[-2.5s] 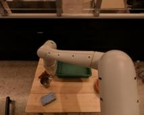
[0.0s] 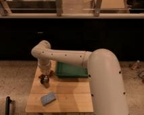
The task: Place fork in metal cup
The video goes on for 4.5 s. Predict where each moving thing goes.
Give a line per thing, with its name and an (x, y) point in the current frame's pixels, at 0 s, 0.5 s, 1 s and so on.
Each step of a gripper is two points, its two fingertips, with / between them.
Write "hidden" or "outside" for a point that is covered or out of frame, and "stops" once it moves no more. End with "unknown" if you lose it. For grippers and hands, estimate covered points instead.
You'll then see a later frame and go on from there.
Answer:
metal fork: (46, 77) (44, 79) (43, 80) (44, 81) (44, 81) (44, 81) (46, 78) (50, 77) (52, 78) (52, 78)
robot's right gripper: (46, 74)/(45, 74) (44, 75)/(43, 75) (43, 77)/(42, 77) (44, 78)/(42, 78) (45, 78)/(42, 78) (49, 79)/(38, 79) (51, 78)/(35, 78) (51, 77)/(35, 78) (52, 76)/(36, 76) (52, 75)/(36, 75)

